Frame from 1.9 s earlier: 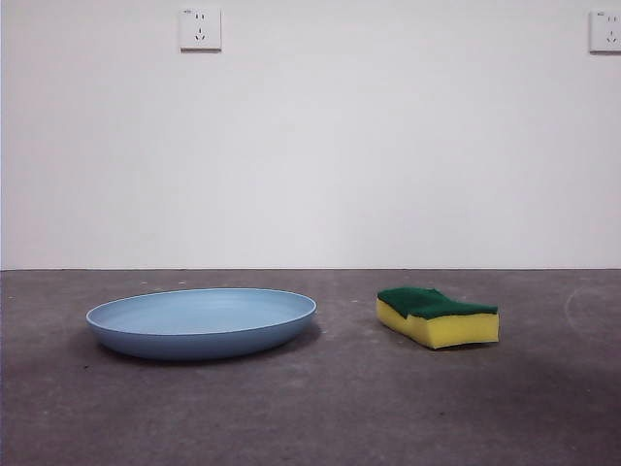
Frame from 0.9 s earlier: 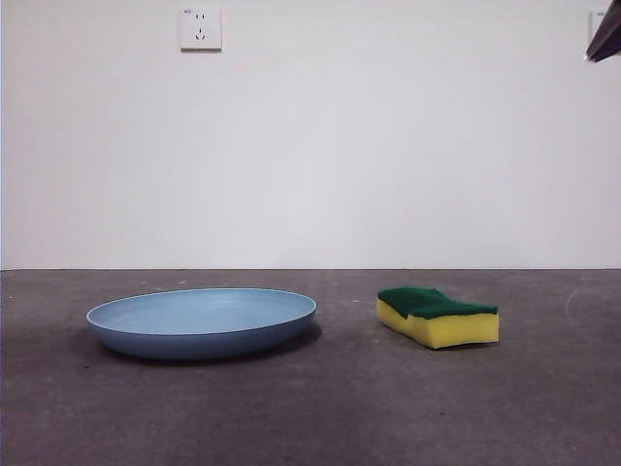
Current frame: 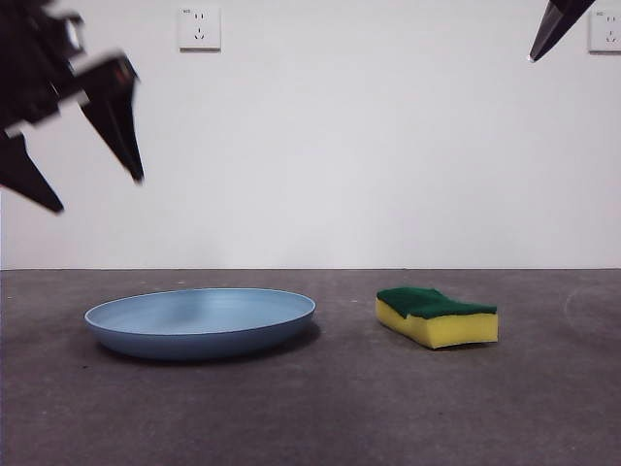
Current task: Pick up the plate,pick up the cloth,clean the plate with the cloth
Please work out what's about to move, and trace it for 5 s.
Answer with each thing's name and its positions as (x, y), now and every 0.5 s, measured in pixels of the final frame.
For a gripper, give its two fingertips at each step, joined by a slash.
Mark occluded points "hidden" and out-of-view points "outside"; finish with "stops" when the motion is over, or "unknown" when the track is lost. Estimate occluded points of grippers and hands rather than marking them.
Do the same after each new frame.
blue plate: (202, 323) (202, 323) (207, 325) (186, 236) (158, 123) (155, 126) (156, 130) (179, 152) (273, 136) (321, 111) (315, 127)
yellow and green sponge: (437, 318) (437, 318) (437, 318) (437, 318) (437, 318) (439, 318) (444, 305) (422, 184) (350, 95) (309, 106) (394, 126)
left gripper: (60, 211)/(140, 181) (84, 310)/(158, 300) (118, 320)/(139, 319) (103, 219)/(111, 220) (74, 95)/(82, 95) (71, 97)/(79, 97) (72, 101)/(81, 101) (96, 123)/(104, 123) (179, 122)/(186, 121) (219, 99)/(227, 97) (214, 108)/(221, 105)
right gripper: (530, 57)/(535, 61) (531, 57)/(535, 61) (530, 57)/(535, 61) (478, 106)/(514, 116) (412, 168)/(489, 185) (396, 300)/(468, 296) (418, 321)/(463, 308) (407, 200)/(417, 194) (330, 116)/(341, 111) (293, 127)/(305, 122) (381, 152)/(393, 146)

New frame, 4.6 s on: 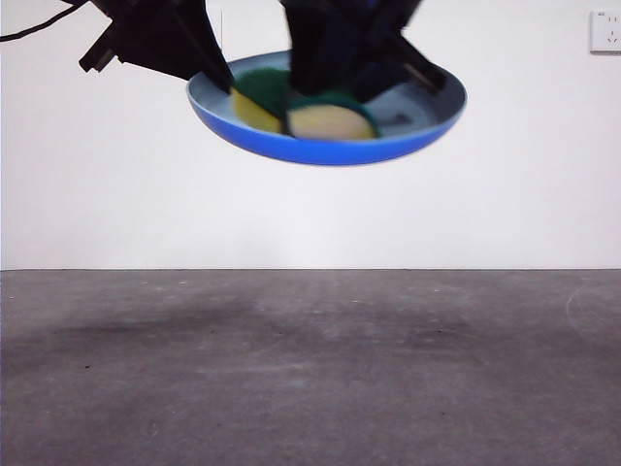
blue plate: (326, 107) (313, 131) (330, 82) (317, 94) (278, 153) (213, 280) (203, 323) stops
yellow and green sponge: (303, 109) (416, 130) (282, 80) (298, 74) (325, 51) (351, 12) (475, 7) (452, 142) (435, 281) (421, 320) (418, 321)
left gripper: (224, 94)/(232, 91) (212, 111)/(219, 108) (221, 78)/(228, 73) (210, 91)/(217, 87) (182, 137)/(190, 135) (134, 249)/(142, 250) (109, 300)/(155, 296) (92, 190)/(170, 170) (82, 100)/(159, 68) (77, 88)/(155, 54) (103, 70)/(124, 65)
right gripper: (287, 130)/(300, 124) (403, 156)/(415, 150) (266, 101)/(278, 97) (282, 96)/(294, 92) (306, 71)/(317, 67) (323, 26)/(335, 21) (453, 26)/(465, 19) (435, 160)/(446, 154) (412, 298)/(450, 288) (388, 330)/(479, 333) (420, 146)/(458, 151)

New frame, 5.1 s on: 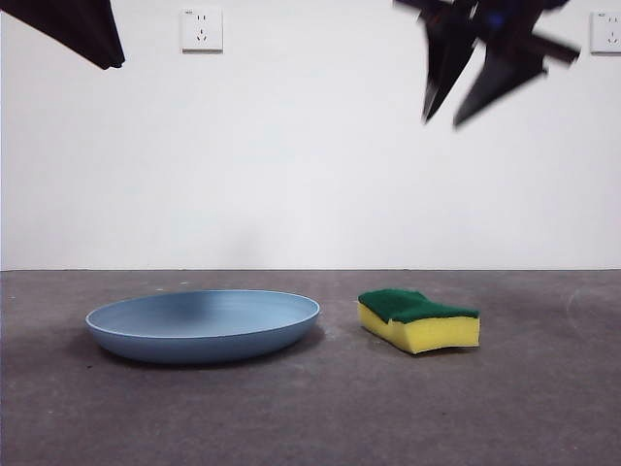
left gripper: (107, 68)/(119, 66) (35, 21)/(42, 19) (4, 5)/(11, 3) (16, 43)/(23, 40) outside outside outside outside outside outside outside
right gripper: (425, 121)/(455, 126) outside (580, 17)/(585, 24) (581, 21)/(586, 29) (581, 21)/(586, 29) (581, 21)/(586, 29) (581, 21)/(586, 29) (582, 21)/(586, 29) (581, 21)/(586, 29) (583, 22)/(587, 30) outside

